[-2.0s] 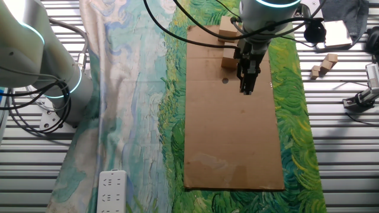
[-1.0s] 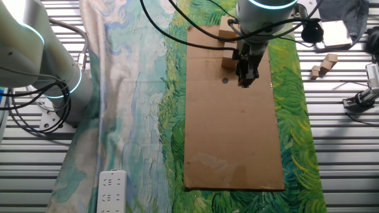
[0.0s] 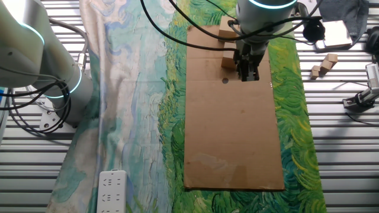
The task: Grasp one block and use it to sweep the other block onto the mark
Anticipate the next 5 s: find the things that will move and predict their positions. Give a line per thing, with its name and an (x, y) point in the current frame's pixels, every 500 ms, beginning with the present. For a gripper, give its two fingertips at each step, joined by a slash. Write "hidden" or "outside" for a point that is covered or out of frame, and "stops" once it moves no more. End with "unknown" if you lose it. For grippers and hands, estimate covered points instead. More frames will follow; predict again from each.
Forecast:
gripper: (241, 77)/(241, 77) (241, 77)/(241, 77) (241, 77)/(241, 77) (241, 77)/(241, 77) (241, 77)/(241, 77) (241, 77)/(241, 77) (241, 77)/(241, 77) (250, 58)/(250, 58) (252, 34)/(252, 34) (249, 16)/(249, 16) (248, 17)/(248, 17)

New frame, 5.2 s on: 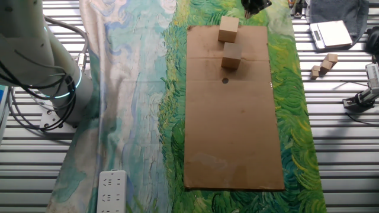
gripper: (247, 17)/(247, 17) (247, 17)/(247, 17) (247, 18)/(247, 18) (246, 17)/(246, 17) (243, 7)/(244, 7) (238, 6)/(244, 7) (223, 8)/(244, 9) (216, 12)/(244, 13) (215, 16)/(243, 17) (217, 20)/(239, 21) (217, 21)/(239, 23)

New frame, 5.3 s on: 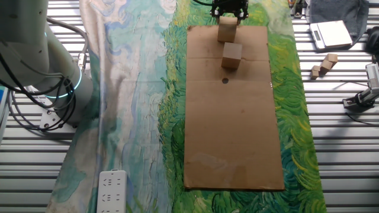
wooden block: (227, 30) (230, 33) (232, 36) (234, 38) (234, 40) stops
gripper: (220, 22)/(237, 23) (224, 25)/(240, 26) (226, 29)/(242, 30) (226, 33)/(242, 33) stops

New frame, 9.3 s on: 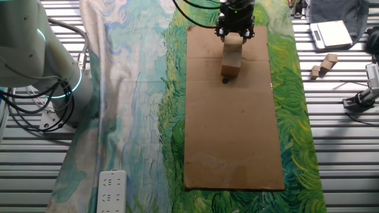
wooden block: (233, 48) (233, 52) (234, 56) (233, 60) (232, 61) (231, 50) (231, 47) stops
wooden block: (231, 64) (232, 67) (232, 72) (231, 76) stops
gripper: (225, 40)/(242, 42) (226, 44)/(243, 46) (226, 49)/(243, 50) (225, 54)/(243, 54) (225, 48)/(242, 51) (224, 38)/(241, 41) (225, 35)/(241, 38) (225, 35)/(242, 38) (223, 32)/(246, 36) (231, 38)/(251, 42) (248, 52)/(256, 53)

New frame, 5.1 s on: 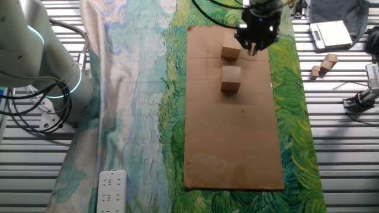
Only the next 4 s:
gripper: (248, 52)/(256, 53) (253, 55)/(253, 55) (254, 55)/(254, 55) (253, 55)/(253, 55) (256, 62)/(256, 62) (269, 89)/(269, 89) (273, 108)/(273, 108) stops

